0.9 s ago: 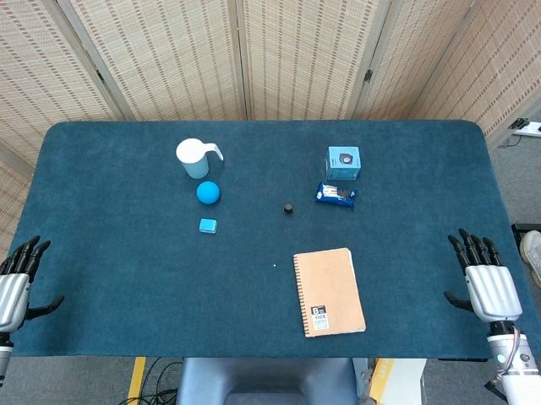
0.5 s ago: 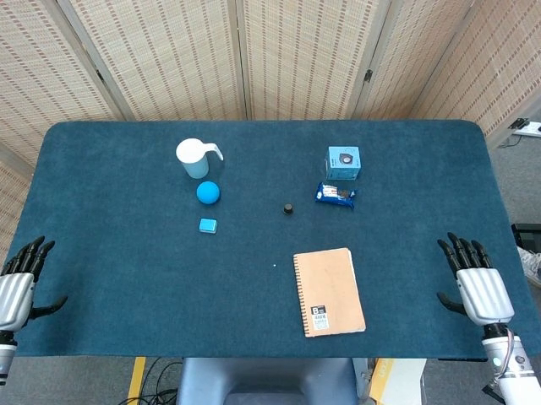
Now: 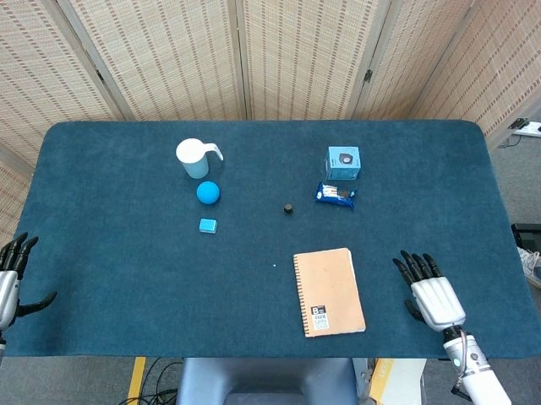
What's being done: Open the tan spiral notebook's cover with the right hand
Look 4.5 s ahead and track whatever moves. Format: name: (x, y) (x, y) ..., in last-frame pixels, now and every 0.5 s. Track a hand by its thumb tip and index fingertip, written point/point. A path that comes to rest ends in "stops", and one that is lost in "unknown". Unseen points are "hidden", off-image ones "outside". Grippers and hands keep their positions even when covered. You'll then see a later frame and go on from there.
tan spiral notebook: (329, 292) (329, 292) (329, 292) (328, 292) (327, 291) (326, 290) (306, 294) (300, 295) stops
left robot hand: (57, 293)/(37, 238) (55, 291)/(35, 236) (52, 289)/(32, 235) (51, 290)/(30, 236) (47, 290)/(24, 236) (32, 287)/(6, 234) (11, 285)/(0, 234) outside outside (9, 286)/(0, 235)
right robot hand: (406, 301)/(394, 259) (376, 298)/(363, 258) (365, 289)/(352, 251) (358, 289)/(346, 247) (351, 288)/(339, 244) (335, 281)/(319, 237) (300, 275)/(277, 233) (270, 268)/(251, 227) (265, 273)/(246, 235) (302, 255)/(283, 212)

